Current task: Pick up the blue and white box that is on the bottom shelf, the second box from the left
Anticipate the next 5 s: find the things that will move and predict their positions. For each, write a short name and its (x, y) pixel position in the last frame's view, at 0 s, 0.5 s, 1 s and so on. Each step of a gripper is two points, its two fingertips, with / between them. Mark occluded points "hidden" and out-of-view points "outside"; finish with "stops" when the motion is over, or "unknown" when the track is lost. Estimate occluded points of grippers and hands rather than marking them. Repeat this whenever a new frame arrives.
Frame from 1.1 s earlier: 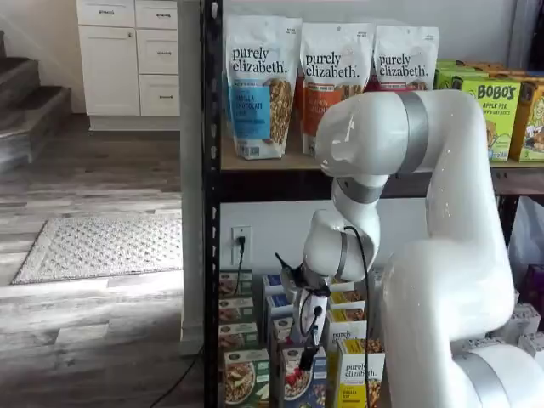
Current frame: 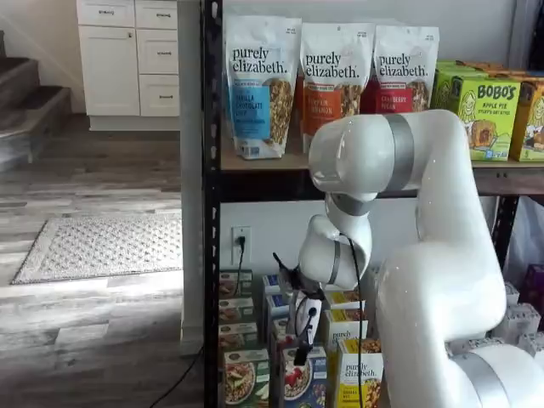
robot gripper: (299, 365)/(296, 343) (300, 366)/(297, 346) (302, 367)/(298, 348) (305, 371)/(301, 352) (308, 375)/(302, 357) (307, 378)/(302, 359) (306, 380)/(301, 361) (307, 379)/(303, 365) (307, 378)/(303, 368) (307, 380)/(304, 371) (307, 384)/(305, 375)

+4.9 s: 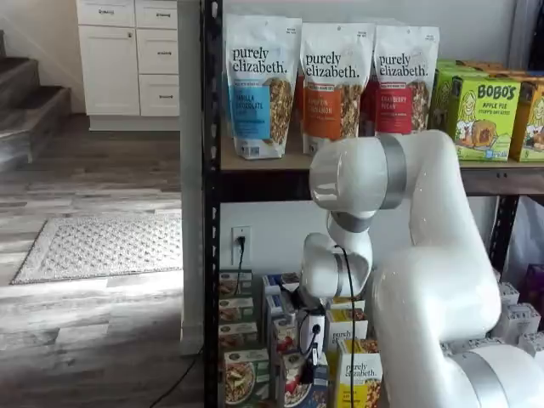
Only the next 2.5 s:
blue and white oatmeal box: (304, 383) (306, 386) (308, 390) (309, 387) (309, 379) (308, 372)
robot gripper: (307, 383)/(304, 374) (310, 388)/(307, 378) (312, 393)/(309, 383) (313, 389)/(310, 379) (312, 377)/(309, 368) (311, 368)/(308, 359)

